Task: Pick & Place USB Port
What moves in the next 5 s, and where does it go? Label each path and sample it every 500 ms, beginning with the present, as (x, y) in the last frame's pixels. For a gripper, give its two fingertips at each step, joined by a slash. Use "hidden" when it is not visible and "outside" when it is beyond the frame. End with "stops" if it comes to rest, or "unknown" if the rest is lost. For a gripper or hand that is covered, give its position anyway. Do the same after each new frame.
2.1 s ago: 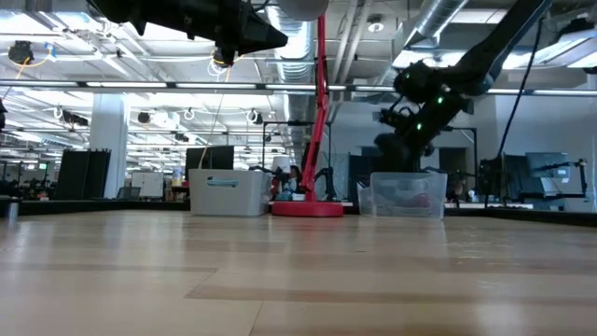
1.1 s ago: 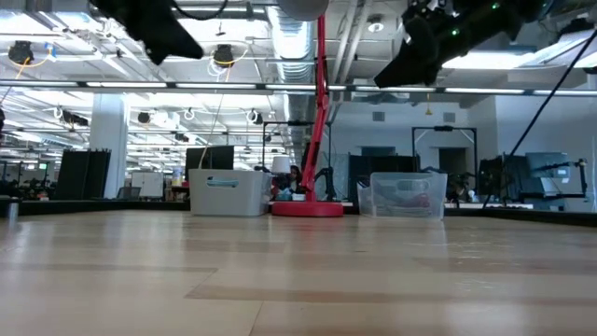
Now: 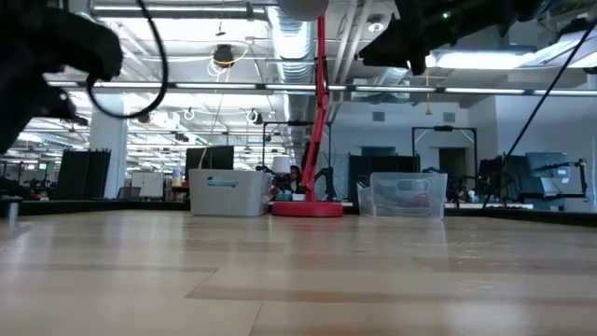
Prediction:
purple coiled USB cable: hidden hidden hidden hidden hidden (7, 223) (34, 208) (99, 174) (186, 121) (222, 114) (237, 145)
robot's left gripper: outside outside outside outside outside outside (30, 202)/(30, 202) (149, 163)/(149, 163) (207, 97)/(208, 97) (235, 89)/(236, 89) (249, 127)/(249, 127)
robot's right gripper: (359, 55)/(362, 61) (356, 57)/(359, 63) (356, 59)/(359, 63) (358, 63)/(361, 67) (358, 62)/(360, 66) (357, 62)/(360, 65) (357, 62)/(360, 65) (360, 69)/(363, 72) (375, 53)/(377, 56) (397, 41)/(397, 46) (406, 32)/(406, 37)

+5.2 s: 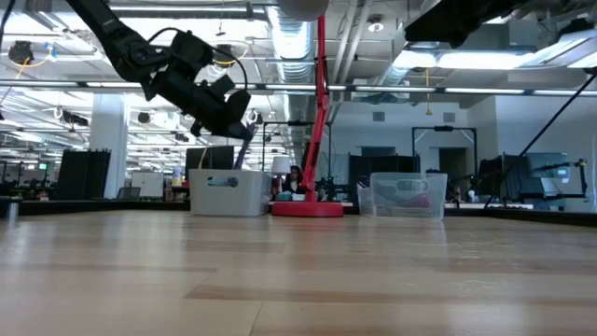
robot's left gripper: (249, 137)/(249, 137) (253, 148)/(253, 147) (246, 149)/(248, 149) (239, 151)/(244, 150) (262, 141)/(265, 140) (265, 71)/(265, 67) (240, 34)/(235, 28) (213, 44)/(206, 38) (178, 58)/(170, 52) (169, 84)/(160, 79) (163, 103)/(154, 98)
robot's right gripper: (406, 32)/(406, 37) (406, 32)/(406, 37) (406, 33)/(406, 38) (406, 33)/(406, 38) (411, 32)/(410, 37) (450, 16)/(446, 23) outside/(475, 5) (498, 18)/(489, 27) (516, 1)/(506, 12) (486, 20)/(479, 28) (475, 63)/(470, 69)

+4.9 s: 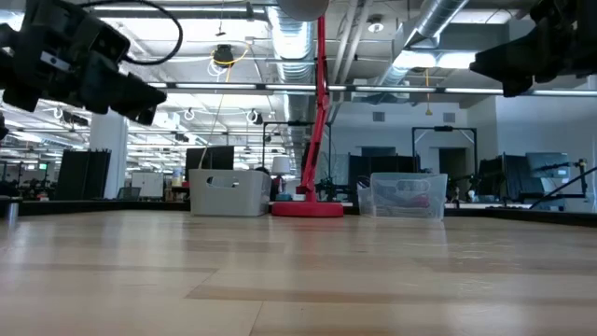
robot's left gripper: (166, 94)/(157, 89) (162, 105)/(153, 100) (162, 108)/(153, 102) (163, 129)/(155, 124) (170, 113)/(161, 109) (167, 109)/(159, 104) (158, 86)/(150, 80) (168, 97)/(162, 92) (168, 96)/(162, 90) (161, 86)/(152, 80) (147, 71)/(136, 64)
robot's right gripper: (475, 59)/(470, 65) (480, 77)/(474, 83) (474, 83)/(467, 88) (473, 101)/(465, 104) (472, 99)/(465, 103) (470, 88)/(463, 93) (467, 86)/(461, 92) (466, 87)/(461, 92) (466, 87)/(461, 92) (468, 98)/(462, 103) (468, 97)/(462, 103)

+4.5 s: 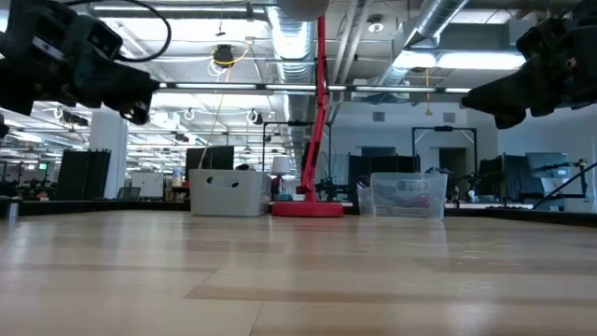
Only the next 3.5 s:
robot's left gripper: (161, 86)/(152, 80) (147, 71)/(136, 64) stops

